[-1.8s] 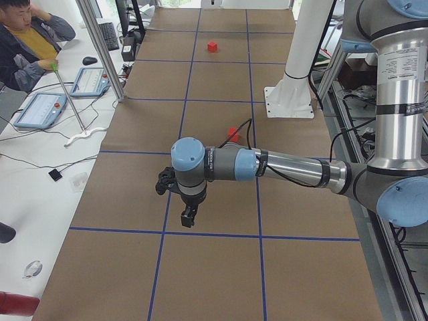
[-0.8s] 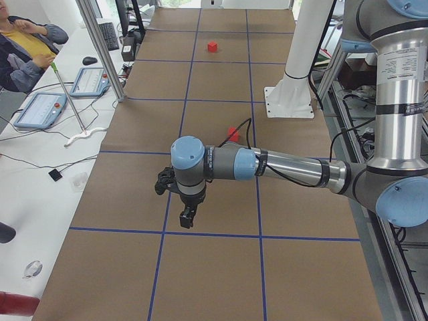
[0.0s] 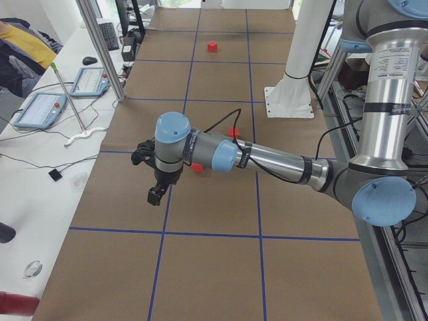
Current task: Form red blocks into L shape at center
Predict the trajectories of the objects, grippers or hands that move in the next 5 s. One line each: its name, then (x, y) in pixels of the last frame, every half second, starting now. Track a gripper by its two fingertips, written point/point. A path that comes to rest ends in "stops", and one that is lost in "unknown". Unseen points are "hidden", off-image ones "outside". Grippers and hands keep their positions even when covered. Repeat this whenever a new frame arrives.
red cube: (212, 47) (212, 47) (212, 47) (212, 47) (212, 47) (212, 47) (209, 49) (200, 54) (201, 69) (201, 84) (202, 96)
robot's right gripper: (204, 3)/outside (203, 14)/(198, 9) (207, 30)/(200, 26) (212, 39)/(205, 35) (216, 45)/(209, 41) (217, 47)/(211, 43) (215, 48)/(211, 45) (204, 55)/(202, 52) (202, 73)/(202, 69) (202, 91)/(203, 86) (205, 98)/(206, 93)

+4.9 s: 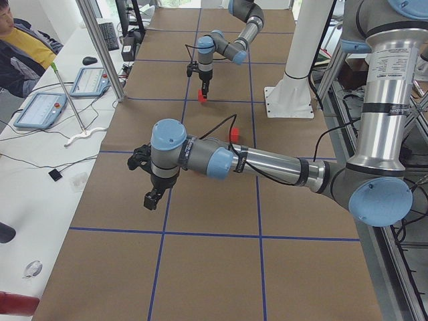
robot's left gripper: (153, 207)/(169, 188) (153, 207)/(169, 188) (153, 207)/(169, 188) (153, 207)/(169, 188) (153, 207)/(169, 188) (153, 207)/(169, 188) (151, 199)/(167, 181) (164, 176)/(176, 160) (179, 171)/(184, 154) (188, 166)/(191, 151) (192, 168)/(196, 154)
robot's right gripper: (205, 98)/(206, 92) (205, 99)/(207, 93) (205, 99)/(207, 93) (206, 99)/(207, 93) (206, 100)/(208, 94) (205, 99)/(207, 90) (192, 84)/(195, 76) (183, 51)/(184, 44) (184, 31)/(183, 25) (189, 27)/(188, 21) (189, 27)/(188, 21)

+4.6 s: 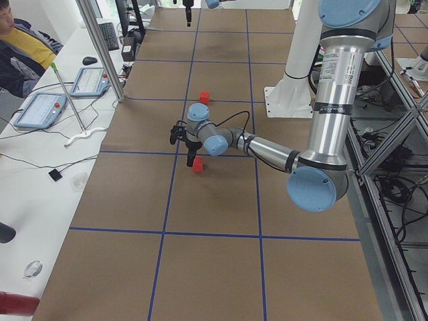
red cube: (197, 165) (196, 161) (195, 158) (194, 155) (181, 128) (188, 119) (196, 111) (196, 107) (197, 103) (203, 104) (204, 104)
robot's left gripper: (189, 166)/(193, 151) (193, 169)/(196, 155) (196, 169)/(199, 158) (193, 159)/(197, 151) (176, 128)/(184, 124) (179, 120)/(188, 117) (191, 111)/(200, 110) (189, 104)/(198, 105) (193, 103)/(202, 105) (201, 104)/(209, 105) (202, 102)/(210, 103)

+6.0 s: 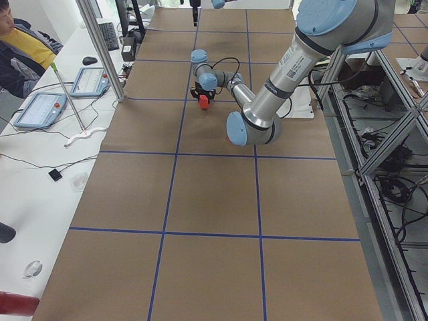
robot's left gripper: (200, 102)/(209, 103) (200, 102)/(209, 103) (200, 103)/(209, 103) (200, 103)/(208, 104) (200, 103)/(208, 104) (199, 102)/(209, 103) (198, 100)/(212, 101) (196, 94)/(211, 94) (188, 100)/(204, 100) (189, 115)/(204, 110) (202, 131)/(209, 118)

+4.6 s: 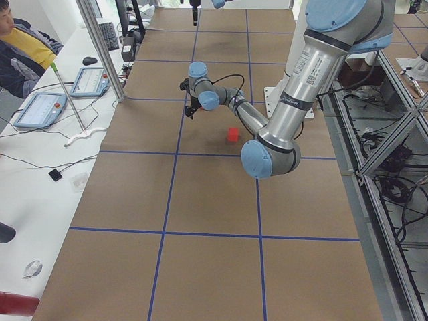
red cube: (233, 134) (233, 134) (233, 134) (233, 134) (233, 134) (233, 134) (233, 134) (232, 134) (231, 132) (229, 131) (226, 119)
robot's left gripper: (192, 118)/(205, 111) (204, 134)/(211, 121) (220, 136)/(222, 123) (233, 133)/(236, 121) (234, 135)/(238, 123) (234, 135)/(237, 123) (233, 136)/(236, 124) (234, 137)/(236, 127) (233, 137)/(235, 128) (233, 136)/(234, 129) (227, 123)/(228, 116)

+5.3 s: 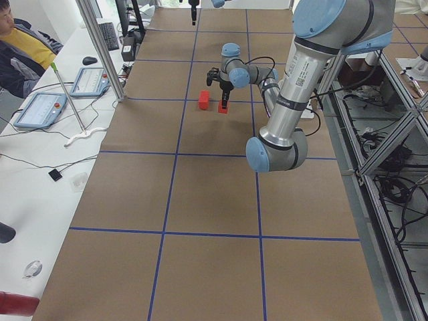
red cube: (223, 107) (220, 102) (218, 97) (216, 93) (216, 95) (215, 96) stops
robot's left gripper: (224, 109)/(226, 103) (220, 95)/(221, 89) (218, 93)/(220, 87) (218, 94)/(219, 88) (217, 95)/(218, 90) (216, 96)/(218, 91) stops

